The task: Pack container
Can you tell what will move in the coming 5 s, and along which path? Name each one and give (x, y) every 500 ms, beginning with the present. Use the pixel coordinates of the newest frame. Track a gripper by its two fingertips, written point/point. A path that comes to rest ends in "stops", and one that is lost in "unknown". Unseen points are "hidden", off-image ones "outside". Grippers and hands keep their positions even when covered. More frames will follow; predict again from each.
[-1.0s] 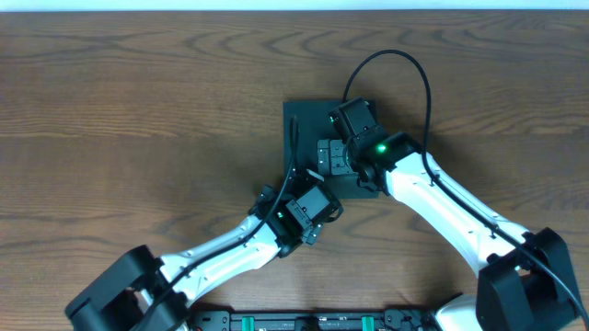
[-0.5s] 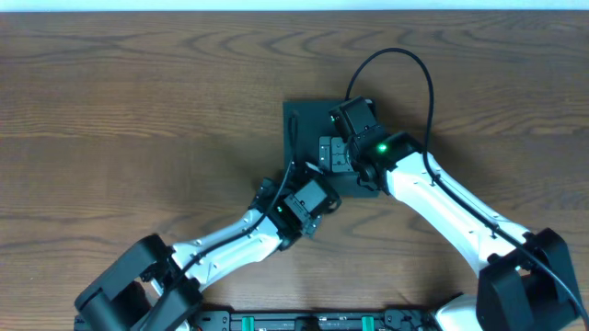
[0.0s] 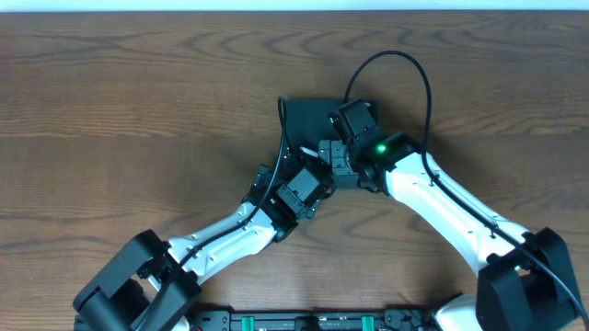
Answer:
dark green box: (332, 143) (332, 143) (332, 143) (332, 143) (328, 143) (307, 142) stops
robot's left gripper: (270, 172)/(308, 188) (266, 174)/(306, 192) (213, 153)/(259, 158) (191, 150)/(237, 150) (204, 154)/(247, 156) (207, 150)/(250, 152) (204, 158)/(246, 159) (207, 164)/(249, 164) (208, 165)/(250, 165) (181, 161)/(229, 162) (159, 197)/(211, 196)
robot's right gripper: (325, 157)/(369, 155) (324, 156)/(368, 154) (347, 152)/(397, 152) (405, 136)/(451, 148) (388, 145)/(430, 157) (359, 141)/(400, 149) (356, 134)/(397, 142) (356, 130)/(396, 138) (356, 129)/(396, 137) (373, 123)/(419, 132) (377, 171)/(431, 167)

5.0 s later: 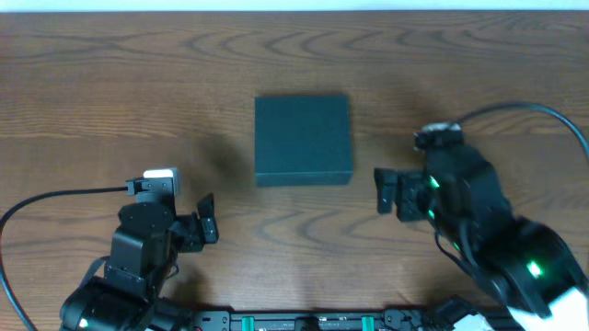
robot's left gripper: (159, 197)/(211, 196) (158, 209)/(209, 206) (158, 209)/(209, 206) (158, 209)/(209, 206) (158, 209)/(209, 206) (158, 209)/(209, 206) (156, 213)/(207, 212) (159, 223)/(208, 230) (158, 241)/(205, 246) stops
robot's right gripper: (377, 171)/(431, 167) (388, 183)/(443, 177) (405, 211)/(460, 207) (399, 243)/(445, 231) (397, 250)/(442, 238) stops

